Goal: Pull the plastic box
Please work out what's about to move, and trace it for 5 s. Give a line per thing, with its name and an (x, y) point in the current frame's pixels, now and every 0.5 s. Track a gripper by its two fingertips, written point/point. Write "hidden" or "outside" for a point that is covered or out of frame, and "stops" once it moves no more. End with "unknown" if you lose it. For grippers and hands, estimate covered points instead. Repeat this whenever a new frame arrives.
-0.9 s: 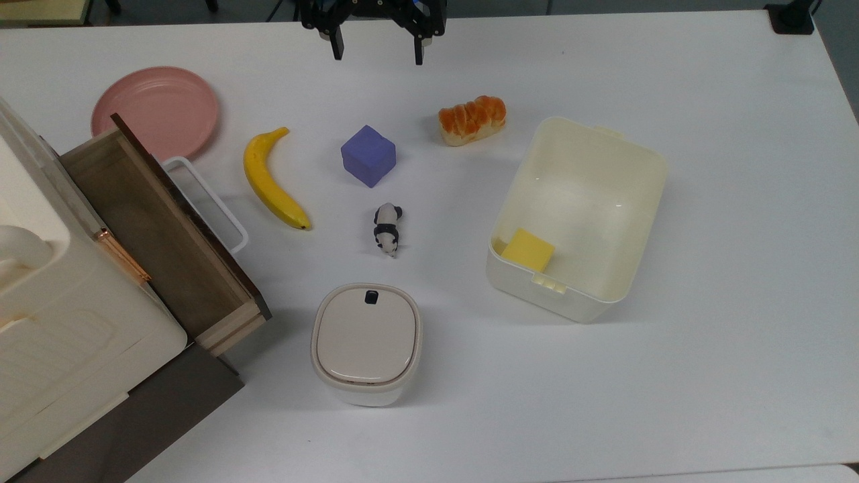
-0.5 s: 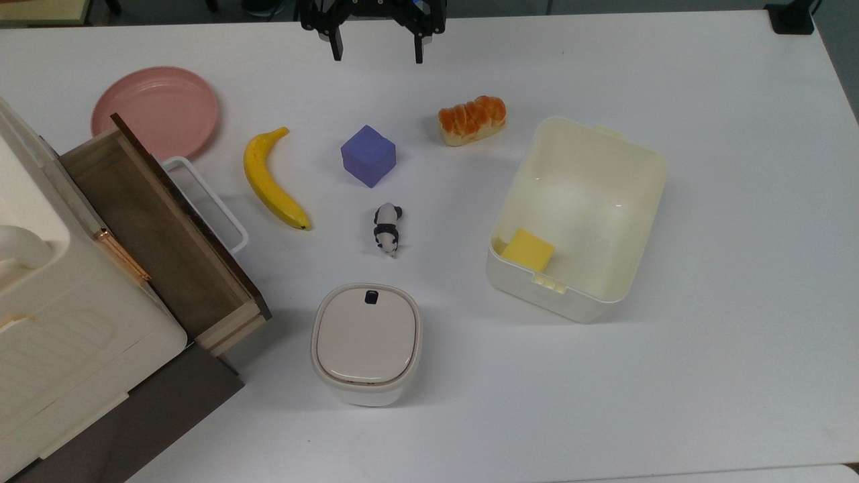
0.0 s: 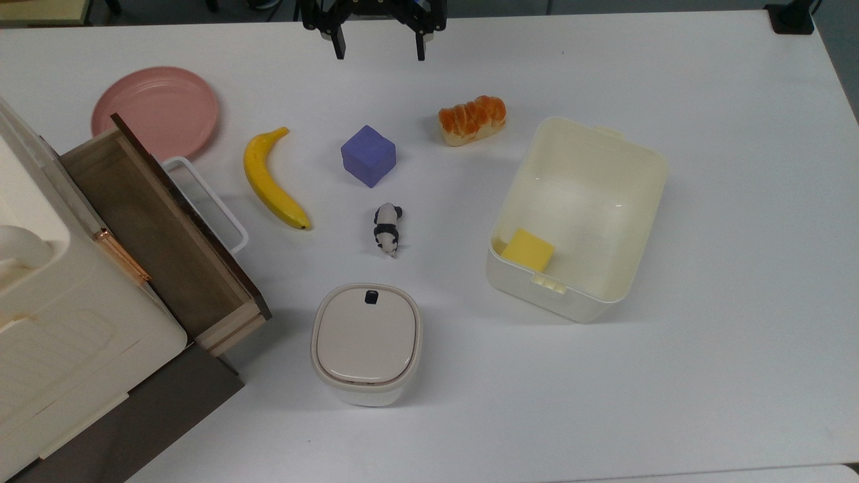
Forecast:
translucent cream plastic box: (577, 219) (577, 219) (577, 219) (577, 219) (577, 219) (577, 219) (577, 219) (577, 219) (577, 219) (576, 219) (551, 209)
yellow cube: (528, 252) (528, 252) (528, 252) (528, 252) (528, 252) (528, 252) (528, 252) (528, 252) (528, 252) (528, 252) (500, 239)
gripper: (345, 53)/(418, 55) (347, 53)/(419, 54) (349, 53)/(421, 54) (350, 54)/(423, 54) (353, 58)/(425, 56) (394, 83)/(456, 55) (472, 147)/(515, 105) (529, 201)/(556, 158) (529, 211)/(550, 166) (517, 211)/(536, 165) (490, 193)/(516, 150)

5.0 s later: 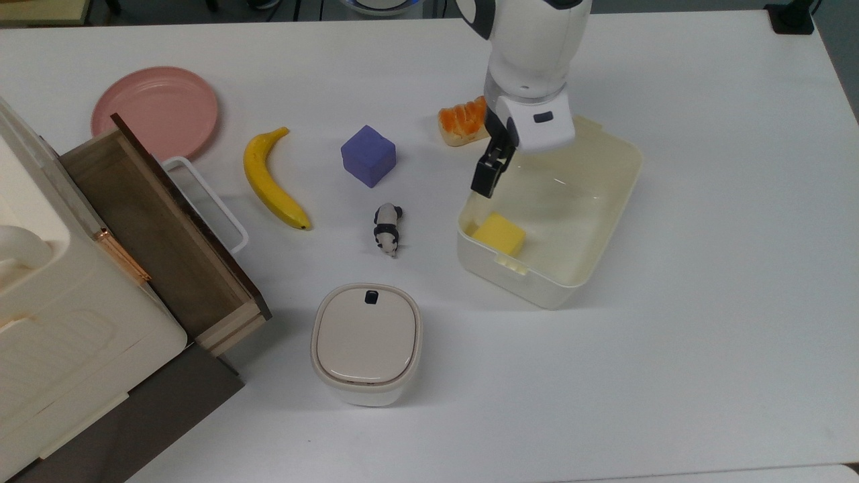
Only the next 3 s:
translucent cream plastic box: (549, 208) (528, 199) (514, 190) (505, 185) stops
yellow cube: (498, 237) (478, 227) (466, 217) (458, 213) stops
gripper: (487, 191)/(513, 148) (469, 176)/(498, 134) (455, 166)/(484, 125) (442, 158)/(477, 120) (416, 80)/(474, 58) (348, 33)/(421, 32) (335, 35)/(406, 40)

